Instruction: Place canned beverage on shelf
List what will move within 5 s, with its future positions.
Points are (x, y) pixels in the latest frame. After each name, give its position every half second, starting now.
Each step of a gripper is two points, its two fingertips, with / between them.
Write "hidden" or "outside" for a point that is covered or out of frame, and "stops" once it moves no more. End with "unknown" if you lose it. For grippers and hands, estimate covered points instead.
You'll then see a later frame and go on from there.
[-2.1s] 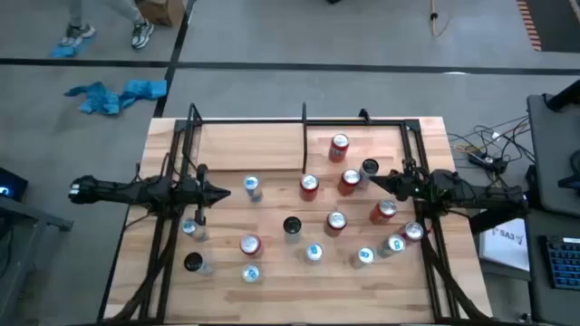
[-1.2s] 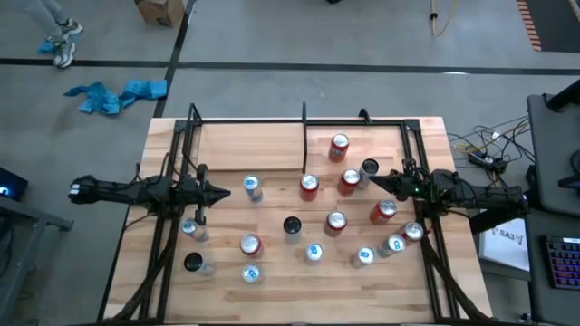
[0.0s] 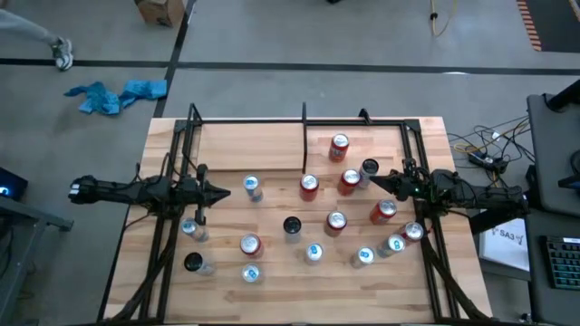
robot's left gripper: (231, 193)/(231, 193) (231, 193)/(231, 193) (231, 193)/(231, 193) (231, 193)/(231, 193) (231, 193)/(231, 193) (226, 186)/(226, 186) (223, 184)/(223, 184) (209, 175)/(209, 175) (201, 170)/(201, 170) (204, 171)/(204, 171) (232, 172)/(232, 172)
robot's right gripper: (365, 181)/(365, 181) (365, 181)/(365, 181) (365, 181)/(365, 181) (365, 181)/(365, 181) (365, 181)/(365, 181) (365, 181)/(365, 181) (365, 181)/(365, 181) (371, 163)/(371, 163) (365, 158)/(365, 158) (359, 155)/(359, 155) (349, 153)/(349, 153)

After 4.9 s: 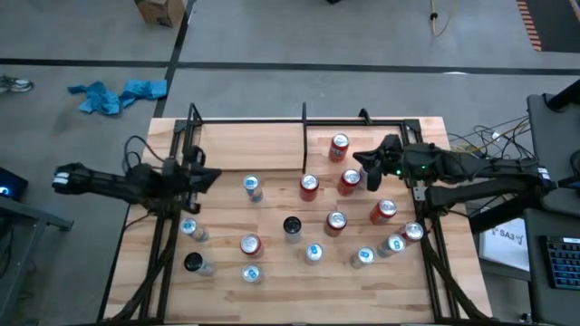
red soda can: (349, 182) (349, 182) (349, 182) (349, 182) (349, 182) (349, 182) (349, 182) (349, 182) (348, 182) (346, 181) (343, 171)
robot's left gripper: (224, 172)/(224, 172) (247, 175)/(247, 175) (248, 176)/(248, 176) (252, 177)/(252, 177) stops
robot's right gripper: (351, 154)/(351, 154) (336, 161)/(336, 161) (335, 169)/(335, 169) (339, 173)/(339, 173) (338, 173)/(339, 171) (338, 181)/(341, 164) (344, 183)/(350, 163) (344, 183)/(349, 164) (346, 189)/(350, 170) (345, 188)/(348, 171) (344, 179)/(348, 161)

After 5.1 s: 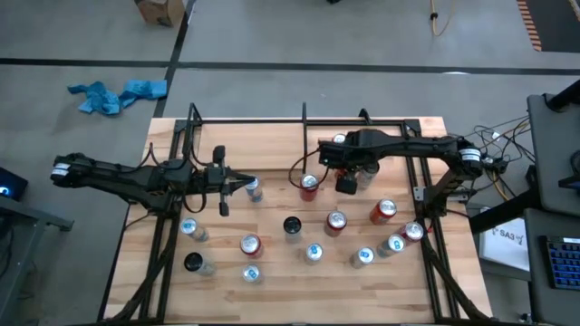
red soda can: (343, 169) (331, 142) (292, 132) (277, 144) (275, 150) (281, 154) stops
robot's left gripper: (255, 178)/(255, 178) (254, 172)/(254, 172) (247, 163)/(247, 163) (235, 148)/(235, 148) (235, 148)/(235, 148) (236, 148)/(236, 148) (236, 149)/(236, 149) (227, 140)/(227, 140) (209, 131)/(209, 131) (204, 129)/(204, 129) (204, 129)/(204, 129)
robot's right gripper: (345, 175)/(348, 157) (334, 149)/(340, 129) (297, 140)/(301, 119) (282, 151)/(284, 131) (277, 155)/(279, 136) (282, 160)/(284, 142) stops

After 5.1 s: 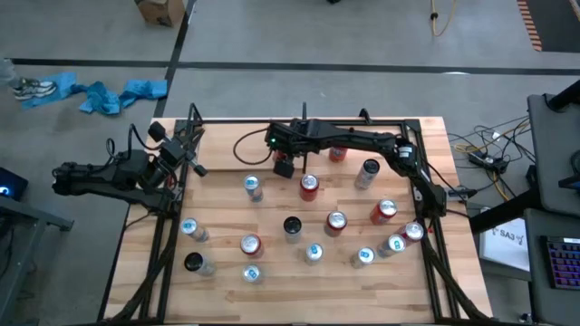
robot's right gripper: (281, 158)/(288, 141) (277, 155)/(285, 136) (273, 147)/(280, 129) (288, 151)/(289, 148) (289, 154)/(289, 154) (289, 142)/(289, 142) (275, 129)/(275, 129) (276, 135)/(276, 135) (270, 140)/(270, 140) (282, 136)/(282, 136) (283, 136)/(283, 136)

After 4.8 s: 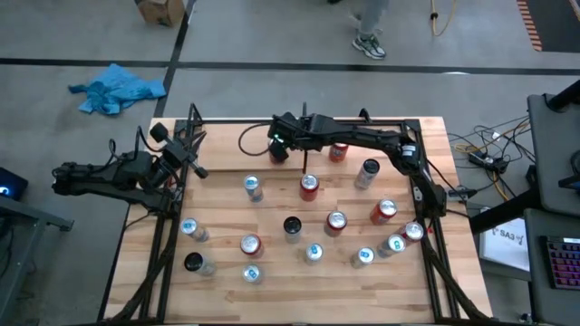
red soda can: (277, 151) (270, 152) (269, 152) (263, 152) (256, 152) stops
robot's left gripper: (206, 132)/(206, 132) (206, 132)/(206, 132) (206, 132)/(206, 132) (206, 132)/(206, 132) (218, 140)/(218, 140) (244, 160)/(244, 160) (256, 163)/(256, 163) (262, 153)/(262, 153) (265, 148)/(265, 148) (260, 142)/(262, 145) (249, 134)/(261, 153)
robot's right gripper: (291, 137)/(291, 137) (276, 136)/(276, 136) (281, 144)/(282, 144) (269, 147)/(269, 147) (279, 146)/(279, 146) (301, 153)/(301, 153) (313, 155)/(313, 155) (308, 161)/(308, 161) (307, 153)/(307, 153) (313, 156)/(313, 156) (315, 155)/(315, 155)

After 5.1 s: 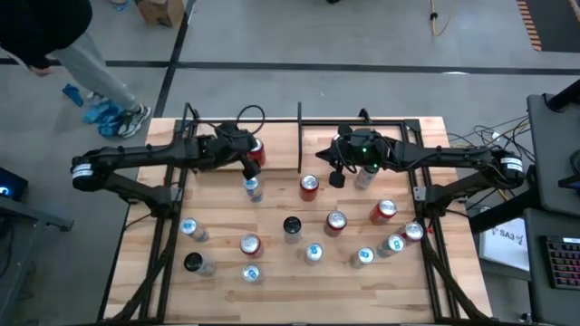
red soda can: (256, 152) (256, 152) (256, 151) (250, 148) (245, 145) hidden hidden hidden hidden (227, 133) (223, 133)
robot's left gripper: (250, 134)/(262, 155) (251, 134)/(262, 154) (251, 135)/(262, 153) (243, 129)/(255, 145) (237, 125)/(250, 141) (253, 132)/(262, 142) (245, 136)/(246, 137) (235, 133)/(235, 133) (243, 130)/(243, 130) (234, 121)/(234, 121) (228, 123)/(228, 123)

